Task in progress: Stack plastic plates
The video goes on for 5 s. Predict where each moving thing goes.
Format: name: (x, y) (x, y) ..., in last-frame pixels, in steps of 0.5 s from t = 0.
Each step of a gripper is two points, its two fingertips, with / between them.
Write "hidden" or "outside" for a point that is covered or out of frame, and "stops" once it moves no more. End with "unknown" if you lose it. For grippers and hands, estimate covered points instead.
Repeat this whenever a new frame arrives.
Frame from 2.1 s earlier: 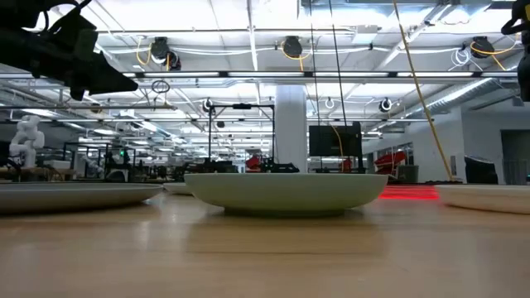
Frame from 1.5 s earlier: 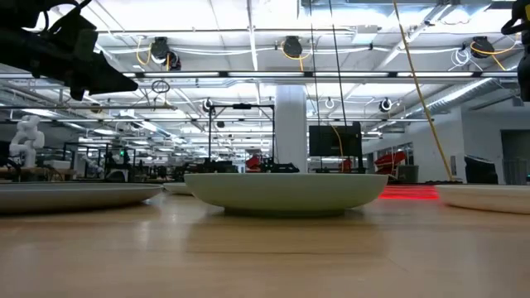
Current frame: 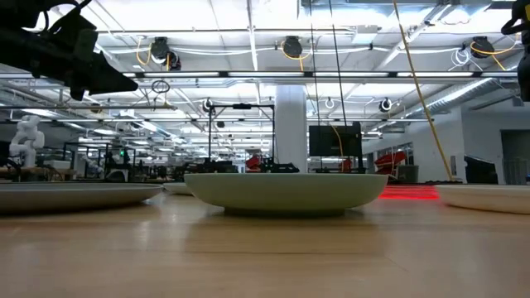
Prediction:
robot's left gripper: (137, 87)/(138, 87) (137, 87)/(138, 87) (138, 87)/(138, 86) (161, 42)/(161, 40) (179, 32)/(179, 30) (184, 16)/(184, 14) (177, 23)/(177, 22) (172, 35)/(172, 34) (171, 28)/(171, 27) (170, 28)/(170, 27) (152, 1)/outside
robot's right gripper: outside outside outside (436, 16)/(434, 17) (390, 38)/(389, 40) (342, 45)/(341, 47) (297, 47)/(297, 49) (247, 63)/(247, 64) (224, 97)/(224, 98) (190, 84)/(190, 84) (191, 98)/(191, 98)

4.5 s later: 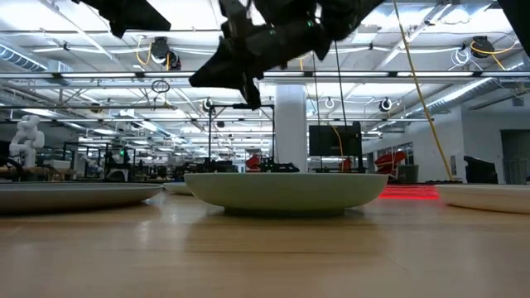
robot's left gripper: (170, 28)/(170, 27) (152, 1)/outside outside outside outside outside stops
robot's right gripper: (190, 84)/(190, 84) (191, 98)/(191, 98) (140, 128)/(140, 128) (158, 153)/(158, 153) (155, 151)/(156, 152) (141, 178)/(142, 178) (130, 169)/(137, 171) (141, 172)/(146, 174) (145, 177)/(165, 183) (145, 190)/(166, 195) (131, 198)/(152, 203)

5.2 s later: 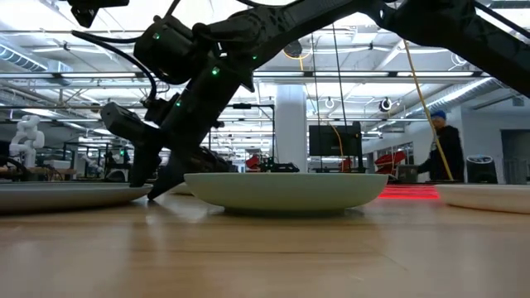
large gray plate: (40, 197) (30, 196) (46, 180) (151, 94) (234, 108) (234, 160) (229, 175) (226, 185) stops
robot's left gripper: (129, 3)/(128, 1) (129, 3)/(128, 1) outside outside (135, 1)/outside (149, 28)/(150, 28) (155, 22)/(156, 21) (159, 29)/(160, 28) (172, 55)/(173, 55) (178, 63)/(179, 64) (176, 70)/(177, 70)
robot's right gripper: (133, 199)/(149, 203) (131, 195)/(132, 196) (133, 160)/(134, 161) (212, 100)/(212, 100) (259, 110)/(259, 111) (267, 155)/(267, 155) (265, 164)/(267, 165) (263, 151)/(269, 156) (276, 125)/(281, 131) (324, 140)/(331, 144) (335, 151)/(343, 156)

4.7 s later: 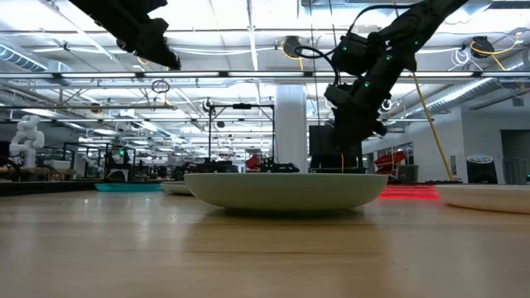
pale green plate: (286, 193) (286, 193) (286, 193) (286, 193) (286, 193) (286, 193) (286, 193) (282, 178) (270, 147) (254, 124) (229, 150)
robot's left gripper: (178, 67)/(179, 67) (176, 71)/(177, 71) (173, 80)/(174, 80) (175, 80)/(176, 80) (180, 74)/(180, 74) (183, 70)/(184, 70) (183, 70)/(183, 70) (183, 70)/(183, 70) (183, 70)/(184, 70) (180, 73)/(181, 73) (180, 73)/(181, 73)
robot's right gripper: (330, 148)/(338, 152) (328, 144)/(336, 150) (314, 92)/(318, 100) (427, 93)/(437, 103) (381, 125)/(387, 131) (302, 160)/(305, 159) (289, 177)/(292, 176) (283, 196)/(285, 195) (274, 163)/(274, 164) (267, 128)/(267, 128) (244, 146)/(244, 146)

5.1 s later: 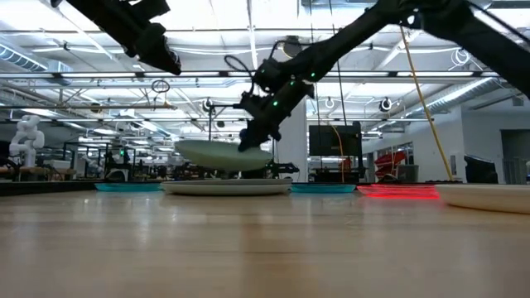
pale green plate: (224, 156) (227, 168) (226, 171) (225, 175) stops
small beige plate: (507, 199) (507, 199) (507, 199) (507, 199) (507, 199) (507, 199) (504, 196) (468, 179) (357, 143) (285, 136) (248, 147)
robot's right gripper: (240, 152)/(240, 152) (241, 160)/(241, 160) (250, 153)/(254, 154) (293, 94)/(300, 103) (402, 105)/(410, 108) (486, 175)/(500, 172) (478, 210)/(487, 207) (479, 168)/(479, 168) (378, 123)/(378, 123) (279, 137)/(279, 137) (256, 154)/(256, 153)

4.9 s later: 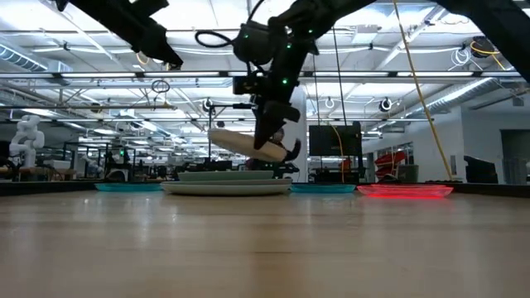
small beige plate: (248, 146) (250, 155) (237, 160) (228, 172) stops
translucent pink plate: (405, 190) (405, 190) (405, 190) (405, 190) (405, 190) (405, 190) (403, 190) (402, 190) (398, 190) (390, 183) (388, 175)
robot's left gripper: (182, 63)/(183, 63) (179, 63)/(180, 64) (172, 74)/(173, 74) (173, 75)/(173, 76) (174, 78)/(175, 78) (168, 86)/(169, 86) (169, 85)/(170, 85) (169, 84)/(170, 84) (169, 84)/(170, 84) (171, 82)/(172, 82) (174, 78)/(174, 79)
robot's right gripper: (257, 149)/(257, 149) (260, 160)/(260, 160) (250, 158)/(250, 158) (252, 155)/(249, 153) (288, 139)/(287, 142) (355, 157)/(357, 160) (385, 183)/(391, 181) (374, 186)/(380, 183) (369, 196)/(373, 194) (372, 192)/(372, 192) (345, 139)/(345, 139)

